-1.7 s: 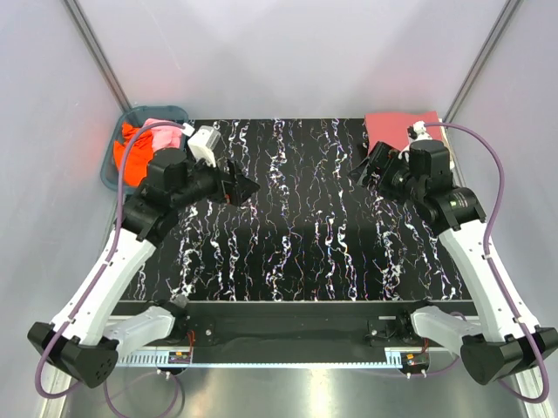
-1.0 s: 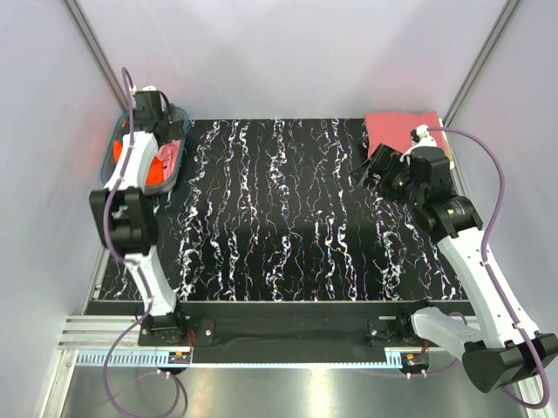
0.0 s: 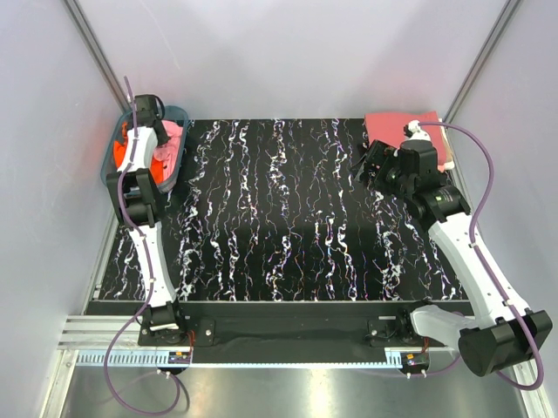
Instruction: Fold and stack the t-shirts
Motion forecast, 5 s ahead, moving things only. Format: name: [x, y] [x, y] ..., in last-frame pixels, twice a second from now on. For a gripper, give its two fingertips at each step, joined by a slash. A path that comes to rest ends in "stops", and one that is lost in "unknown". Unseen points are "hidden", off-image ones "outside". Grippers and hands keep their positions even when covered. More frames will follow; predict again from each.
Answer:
pink t-shirt: [164, 146] [166, 118] [193, 124] [203, 162] [213, 200] [219, 224] [219, 224] [219, 224] [220, 214] [229, 203] [283, 217]
robot's left gripper: [157, 144]/[160, 144] [159, 74]/[159, 74] [184, 73]/[184, 73] [230, 209]/[230, 209] [189, 223]/[189, 223] [185, 223]/[185, 223] [185, 228]/[185, 228] [185, 229]/[185, 229] [182, 227]/[182, 227] [171, 157]/[171, 157] [205, 214]/[205, 214]
robot's right gripper: [351, 168]/[378, 179] [355, 167]/[381, 177] [365, 176]/[391, 188] [359, 197]/[383, 212] [311, 199]/[328, 209] [254, 178]/[265, 182] [243, 171]/[253, 173] [239, 175]/[249, 176] [246, 177]/[246, 177] [344, 129]/[344, 129] [378, 219]/[378, 219]

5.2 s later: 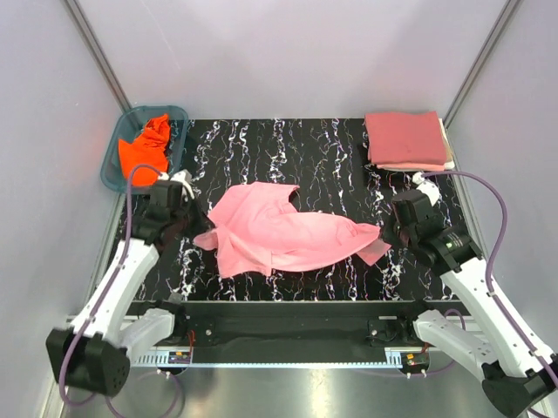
pink t-shirt: [279, 232] [281, 225] [282, 225] [282, 225] [282, 225] [283, 215] [283, 189] [286, 184] [289, 270] [274, 212] [289, 205]
robot's left gripper: [213, 225]/[213, 225] [199, 211]/[213, 206] [210, 252]/[221, 246] [213, 249]/[222, 244] [218, 244]/[223, 241] [224, 244]/[224, 244] [206, 161]/[206, 161] [89, 140]/[89, 140] [141, 143]/[141, 143] [186, 121]/[186, 121] [192, 198]/[192, 198]
robot's right gripper: [381, 229]/[381, 229] [374, 224]/[374, 224] [370, 221]/[370, 221] [368, 221]/[368, 221] [368, 221]/[368, 221] [367, 221]/[367, 221] [372, 177]/[372, 177] [463, 158]/[463, 158] [443, 179]/[443, 179] [383, 147]/[383, 147] [377, 209]/[377, 209]

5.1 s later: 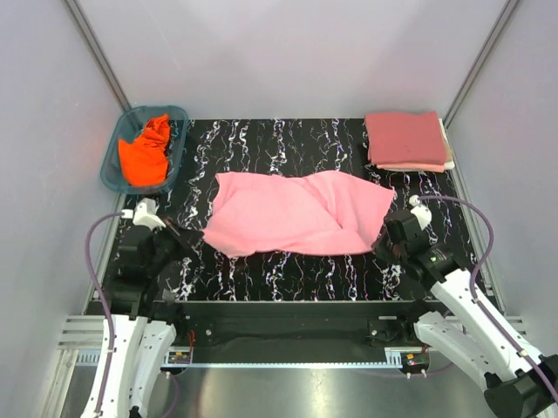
robot's left gripper: [202, 232]/[202, 232] [210, 238]/[210, 238] [213, 239]/[213, 239] [214, 239]/[214, 239] [215, 239]/[215, 239] [207, 226]/[207, 226] [203, 218]/[203, 218] [204, 219]/[204, 219] [205, 222]/[205, 222] [206, 221]/[206, 221] [186, 164]/[186, 164]
robot's right gripper: [372, 243]/[374, 245] [364, 235]/[374, 248] [371, 239]/[375, 250] [370, 242]/[374, 253] [374, 249]/[376, 257] [384, 238]/[384, 238] [386, 241]/[388, 245] [380, 242]/[384, 249] [378, 244]/[382, 251] [383, 242]/[383, 242] [410, 182]/[410, 182]

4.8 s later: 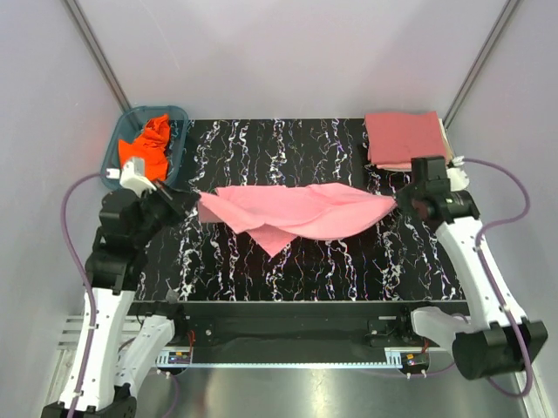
pink t-shirt: [294, 212] [296, 206] [293, 248] [294, 249] [294, 249] [294, 239] [282, 200] [269, 237] [265, 288] [288, 263] [289, 243]
robot's left gripper: [198, 194]/[198, 194] [176, 146]/[176, 146] [214, 225]/[214, 225] [214, 222]/[214, 222] [214, 221]/[214, 221] [214, 221]/[214, 221] [156, 116]/[156, 116] [24, 187]/[24, 187] [93, 120]/[93, 120] [216, 149]/[216, 149] [230, 141]/[230, 141]
robot's right gripper: [398, 199]/[398, 199] [416, 185]/[416, 185] [381, 250]/[381, 250] [379, 241]/[379, 241] [377, 238]/[377, 238] [372, 235]/[372, 235] [399, 153]/[399, 153] [515, 195]/[515, 195] [459, 147]/[459, 147] [382, 184]/[382, 184] [376, 164]/[376, 164]

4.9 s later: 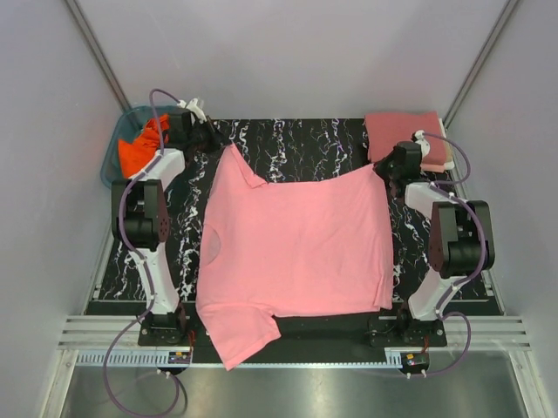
pink t-shirt: [289, 254] [283, 158] [281, 165] [271, 243] [282, 262] [284, 243] [286, 236] [286, 237] [288, 238] [289, 239] [289, 233]
robot's left gripper: [230, 141]/[230, 141] [188, 70]/[188, 70] [132, 104]/[132, 104] [103, 117]/[103, 117] [207, 144]/[207, 144] [221, 151]/[221, 151] [226, 139]/[226, 139] [243, 149]/[243, 149] [255, 143]/[255, 143] [244, 151]/[244, 151] [214, 130]/[214, 130]
robot's right gripper: [376, 164]/[376, 164] [401, 102]/[401, 102] [441, 140]/[441, 140] [453, 144]/[453, 144] [379, 176]/[379, 176] [362, 164]/[362, 164] [368, 159]/[368, 159] [380, 162]/[380, 162] [387, 164]/[387, 164] [391, 163]/[391, 163] [382, 156]/[382, 156]

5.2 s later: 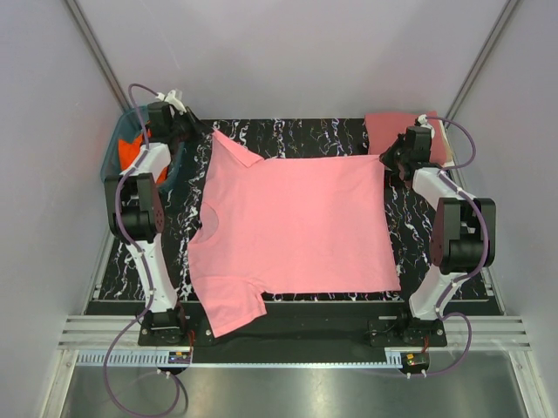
pink t-shirt: [289, 230] [288, 235] [287, 244] [286, 250] stops
robot's left gripper: [212, 129]/[212, 129] [210, 145]/[210, 145] [207, 190]/[207, 190] [198, 206]/[198, 206] [199, 236]/[199, 236] [200, 243]/[200, 243] [189, 214]/[202, 206] [200, 194]/[210, 188] [208, 193]/[208, 193] [194, 187]/[200, 185] [190, 215]/[190, 214]
robot's right gripper: [382, 156]/[382, 156] [382, 166]/[382, 166] [386, 190]/[386, 190] [388, 205]/[388, 205] [384, 225]/[384, 225] [384, 219]/[384, 220] [370, 204]/[379, 213] [325, 203]/[335, 211] [323, 202]/[332, 209] stops

